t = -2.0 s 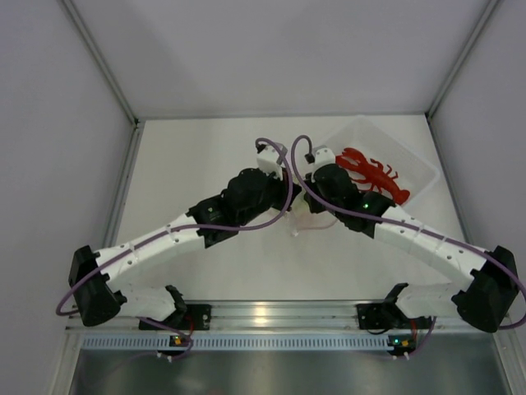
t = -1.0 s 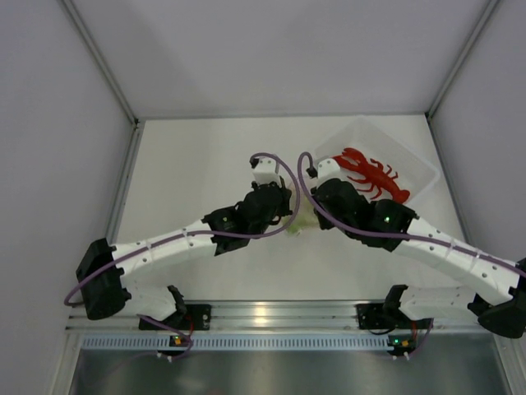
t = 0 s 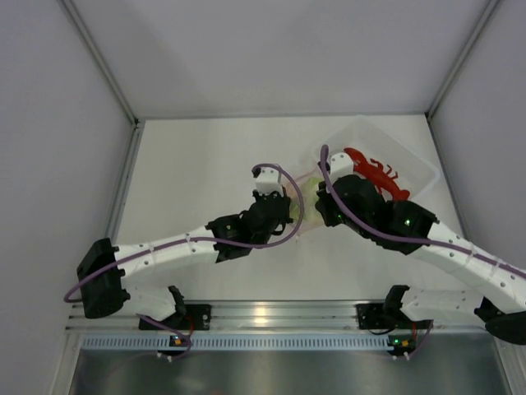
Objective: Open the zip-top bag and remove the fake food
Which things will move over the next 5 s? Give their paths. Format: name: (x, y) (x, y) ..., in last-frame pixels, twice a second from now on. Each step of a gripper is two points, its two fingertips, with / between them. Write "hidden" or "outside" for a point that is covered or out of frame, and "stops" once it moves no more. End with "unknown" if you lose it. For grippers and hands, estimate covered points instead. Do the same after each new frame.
clear zip-top bag: (305, 202) (306, 202) (306, 203) (304, 206) (293, 202) (274, 200) (260, 204) (267, 207) (295, 206) (323, 206) (306, 211)
pale green toy cabbage: (309, 200) (312, 197) (314, 196) (315, 181) (339, 156) (368, 150) (357, 147) stops
knobbly orange toy food: (287, 201) (287, 202) (286, 204) (287, 205) (284, 205) (270, 199) (259, 208) hidden (288, 221) (310, 219) hidden
robot's left gripper: (288, 199)/(288, 199) (285, 197)/(285, 197) (282, 199)/(282, 199) (284, 202)/(284, 202) (272, 201)/(272, 201) (253, 197)/(253, 197) (242, 196)/(242, 196) (254, 199)/(254, 199) (285, 186)/(285, 186) (324, 187)/(324, 187) (302, 194)/(302, 194)
robot's right gripper: (318, 204)/(318, 204) (327, 200)/(328, 199) (335, 197)/(335, 197) (328, 190)/(329, 190) (367, 157)/(367, 157) (387, 153)/(388, 153) (367, 147)/(371, 148) (364, 134)/(378, 138) (320, 180)/(326, 178) (334, 192)/(343, 190) (313, 203)/(321, 201)

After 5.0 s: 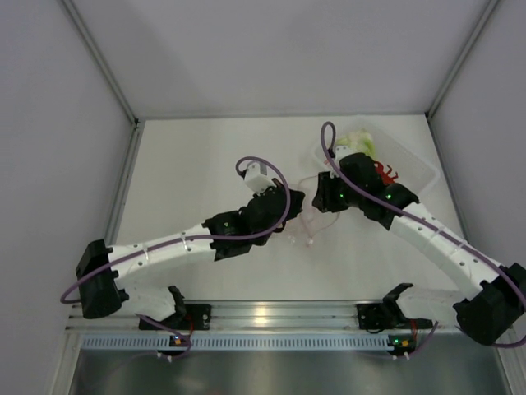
clear zip-top bag: (306, 211) (315, 196) (310, 224) (324, 215) (323, 226) (322, 235) (323, 232) (326, 231) (325, 223) (315, 214) (299, 204)
knobbly orange toy food: hidden (307, 211) (294, 243) (330, 227) (338, 237) (332, 242) (325, 234) (327, 234) (323, 224) (317, 212) hidden
robot's left gripper: (302, 194)/(302, 194) (310, 175)/(310, 175) (324, 187)/(324, 187) (300, 194)/(300, 194) (275, 218)/(275, 218) (285, 226)/(285, 226) (301, 215)/(301, 215) (312, 217)/(312, 217) (311, 216)/(311, 216) (315, 224)/(315, 224) (310, 226)/(310, 226)
robot's right gripper: (313, 203)/(321, 201) (302, 193)/(308, 192) (311, 201)/(316, 201) (340, 185)/(346, 184) (325, 211)/(330, 208) (330, 243)/(338, 239) (321, 228)/(328, 226) (311, 229)/(315, 228) (318, 227)/(324, 226) (308, 215)/(317, 216) (297, 212)/(313, 210)

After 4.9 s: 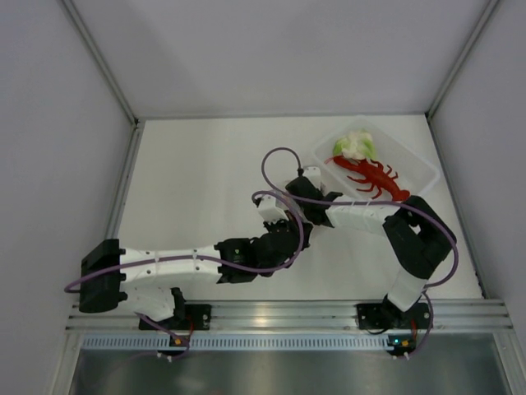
clear zip-top bag: (299, 204) (296, 202) (297, 202) (297, 202) (296, 205) (296, 204) (295, 195) (295, 185) (293, 176) (289, 174) (294, 182)
knobbly orange toy food: hidden (295, 197) (292, 195) (289, 195) (288, 201) (290, 201) (288, 196) (286, 188) (286, 185) (291, 204) (288, 215)
robot's left gripper: (311, 226)/(311, 226) (303, 228)/(303, 228) (301, 229)/(301, 229) (285, 222)/(285, 222) (272, 213)/(272, 213) (269, 212)/(269, 212) (268, 207)/(268, 207) (280, 213)/(280, 213) (286, 221)/(286, 221) (266, 213)/(266, 213) (261, 209)/(261, 209)
robot's right gripper: (297, 212)/(313, 211) (297, 212)/(310, 211) (298, 211)/(306, 209) (297, 209)/(305, 207) (297, 221)/(304, 218) (305, 216)/(313, 212) (301, 220)/(308, 216) (301, 208)/(309, 206) (296, 205)/(304, 204) (302, 225)/(309, 222) (298, 236)/(303, 232)

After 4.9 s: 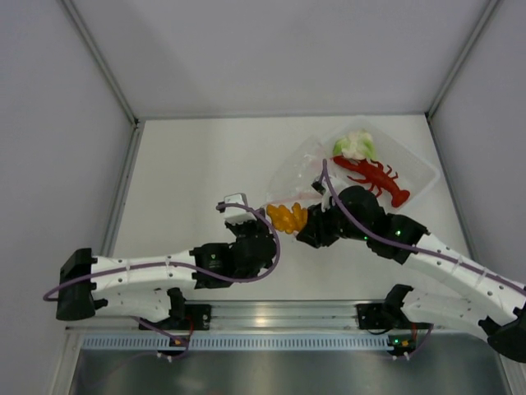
clear zip-top bag: (294, 181) (291, 193) (288, 204) (283, 208) (273, 207) (262, 198) (240, 183) (224, 177) (216, 174) stops
knobbly orange toy food: (288, 218) (286, 195) (285, 171) (311, 149) (356, 155) (367, 176) (366, 185) stops
robot's left gripper: (261, 209)/(261, 209) (259, 212)/(259, 212) (260, 214)/(260, 214) (251, 211)/(251, 211) (243, 209)/(243, 209) (238, 201)/(238, 201) (221, 180)/(221, 180) (215, 150)/(215, 150) (244, 156)/(247, 155) (226, 153)/(254, 151) (158, 192)/(191, 186)
robot's right gripper: (298, 236)/(304, 232) (291, 243)/(294, 237) (283, 229)/(285, 222) (330, 147)/(338, 146) (370, 165)/(379, 167) (370, 189)/(379, 191) (371, 180)/(389, 184) (376, 171)/(402, 177) (377, 182)/(409, 188) (381, 189)/(414, 193) (395, 205)/(431, 207)

